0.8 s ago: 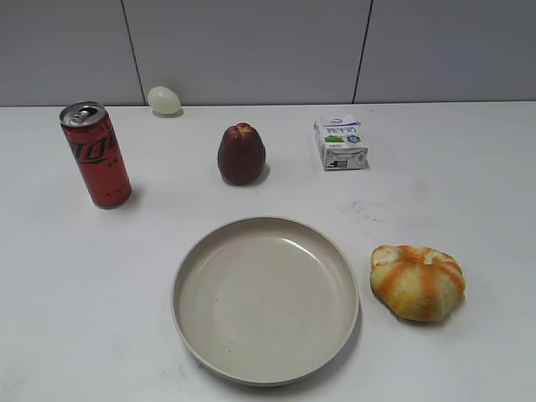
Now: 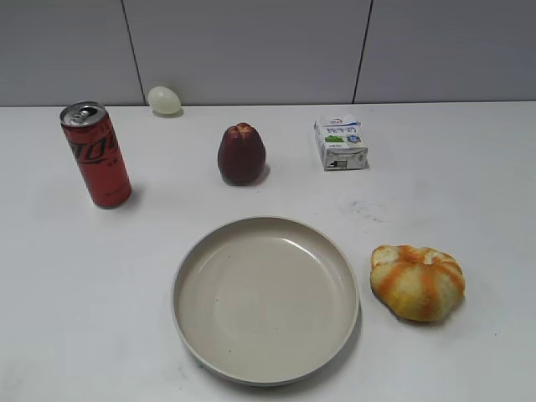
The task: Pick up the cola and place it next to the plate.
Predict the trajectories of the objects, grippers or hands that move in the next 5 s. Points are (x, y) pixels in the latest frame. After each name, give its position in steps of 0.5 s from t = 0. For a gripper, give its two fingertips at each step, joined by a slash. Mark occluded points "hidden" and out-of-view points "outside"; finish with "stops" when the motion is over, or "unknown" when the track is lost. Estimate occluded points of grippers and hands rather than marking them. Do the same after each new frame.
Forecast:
red cola can: (95, 155) (95, 155) (95, 155) (95, 155) (95, 155) (94, 149) (86, 134) (72, 136) (93, 246) (102, 278) (106, 273)
robot's left gripper: outside outside outside (13, 49)/(68, 57) (65, 92)/(112, 103) (74, 131)/(117, 142) (65, 106)/(102, 114) (31, 91)/(78, 105) (70, 229)/(113, 247) (78, 246)/(121, 264) (22, 161)/(84, 180)

